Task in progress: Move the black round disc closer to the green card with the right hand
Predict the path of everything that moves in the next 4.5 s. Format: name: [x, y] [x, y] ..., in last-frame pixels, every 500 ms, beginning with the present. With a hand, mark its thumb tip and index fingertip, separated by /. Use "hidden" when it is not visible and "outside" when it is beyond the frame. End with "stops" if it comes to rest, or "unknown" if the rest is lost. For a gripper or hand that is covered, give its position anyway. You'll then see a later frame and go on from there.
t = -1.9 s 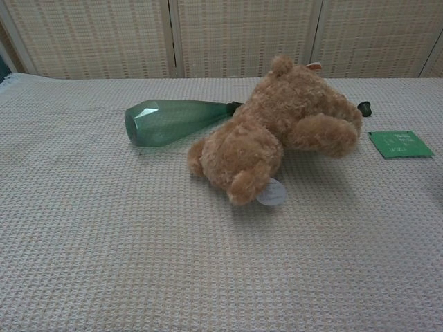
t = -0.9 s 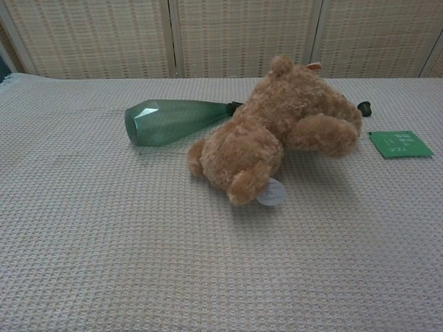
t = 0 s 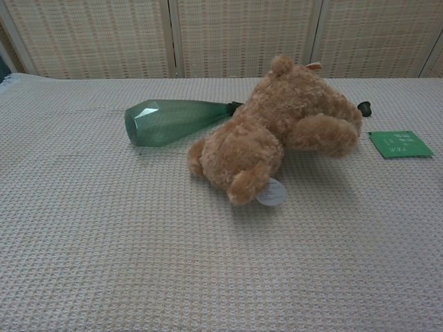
black round disc tray: hidden [442, 180] [436, 184] [437, 190] [430, 192] [429, 192] [424, 189] [419, 189] stops
black dome-shaped dice cover: hidden [442, 171] [436, 175] [438, 182] [432, 182] [431, 182] [426, 176] hidden hidden hidden
right robot hand: outside [442, 197]/[422, 165] [434, 203]/[409, 170] [436, 210]/[408, 177] [441, 199]/[404, 150] [441, 192]/[412, 159] [440, 183]/[416, 154] outside outside outside

